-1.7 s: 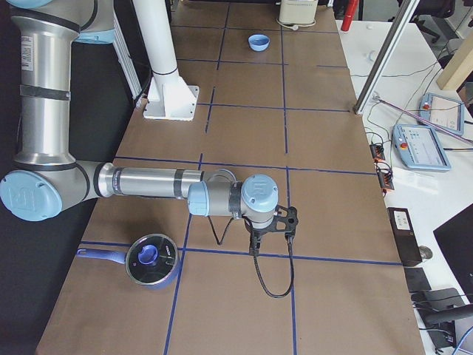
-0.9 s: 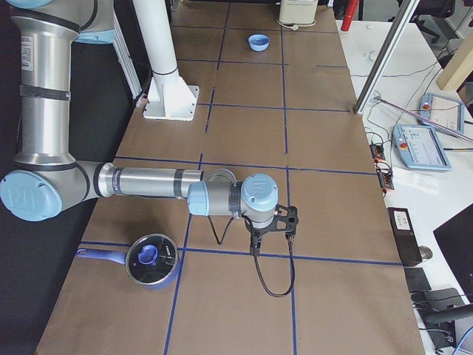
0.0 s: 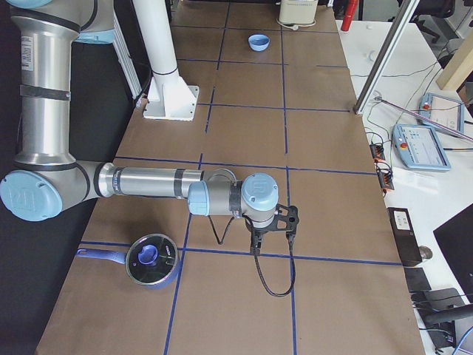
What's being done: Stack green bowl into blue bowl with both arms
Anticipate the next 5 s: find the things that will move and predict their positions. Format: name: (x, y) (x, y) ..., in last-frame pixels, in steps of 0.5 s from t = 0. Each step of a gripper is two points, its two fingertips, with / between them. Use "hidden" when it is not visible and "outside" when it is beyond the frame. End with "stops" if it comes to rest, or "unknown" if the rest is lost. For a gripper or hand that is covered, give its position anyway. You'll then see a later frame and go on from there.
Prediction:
blue bowl: (259, 43) (259, 43) (259, 43) (259, 43) (259, 43) (259, 43) (257, 42) (256, 42) (265, 40) (267, 57) (265, 77)
robot's left gripper: outside outside (274, 1)/(269, 6) (269, 12)/(267, 17) (263, 26)/(263, 32) (259, 31)/(259, 38) (256, 36)/(255, 42) (255, 38)/(255, 39) (260, 34)/(260, 35) (263, 57)/(263, 57) (255, 84)/(255, 84)
robot's right gripper: (260, 222)/(256, 248) (260, 221)/(257, 248) (261, 221)/(257, 247) (261, 220)/(257, 246) (261, 219)/(258, 245) (261, 219)/(258, 245) (261, 218)/(258, 245) (261, 217)/(258, 243) (263, 213)/(260, 239) (264, 210)/(261, 236) (266, 203)/(264, 229)

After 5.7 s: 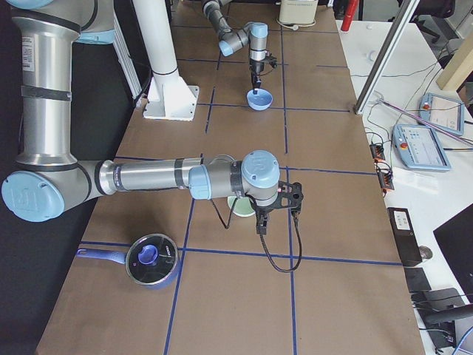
green bowl: (242, 204) (242, 204) hidden hidden hidden hidden hidden (276, 132) (271, 111) (266, 91) hidden
robot's left gripper: (253, 93)/(253, 94) (256, 80)/(259, 86) (259, 57)/(260, 65) (260, 42)/(260, 50) (261, 40)/(260, 48) (262, 38)/(261, 46) (262, 37)/(261, 46) (267, 29)/(264, 38) (272, 17)/(268, 26) (270, 15)/(267, 24) (274, 7)/(271, 16)
robot's right gripper: (265, 201)/(263, 227) (264, 201)/(262, 227) (261, 198)/(259, 222) (254, 202)/(252, 225) (245, 205)/(244, 224) (244, 212)/(243, 216) (252, 196)/(252, 197) (271, 146)/(271, 147) (270, 114)/(270, 115) (262, 100)/(262, 101) (258, 99)/(258, 101)

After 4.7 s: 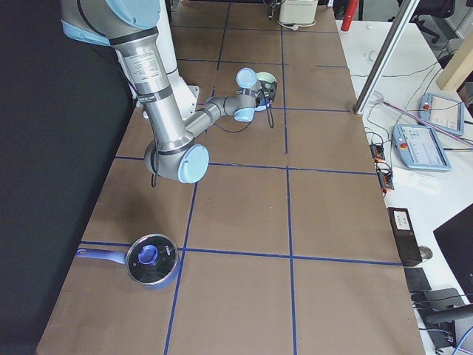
green bowl: (264, 82) hidden hidden hidden hidden (259, 98) stops
robot's left gripper: (272, 11)/(269, 21) (275, 5)/(271, 14) (275, 3)/(272, 13) outside/(273, 3) outside outside stops
robot's right gripper: (260, 99)/(260, 100) (260, 97)/(258, 104) (268, 89)/(264, 106) (276, 98)/(274, 114) (282, 128)/(285, 146) (275, 168)/(278, 188) (277, 192)/(278, 214) (275, 215)/(276, 239) (268, 214)/(266, 241) (253, 219)/(252, 246) (255, 227)/(255, 254)

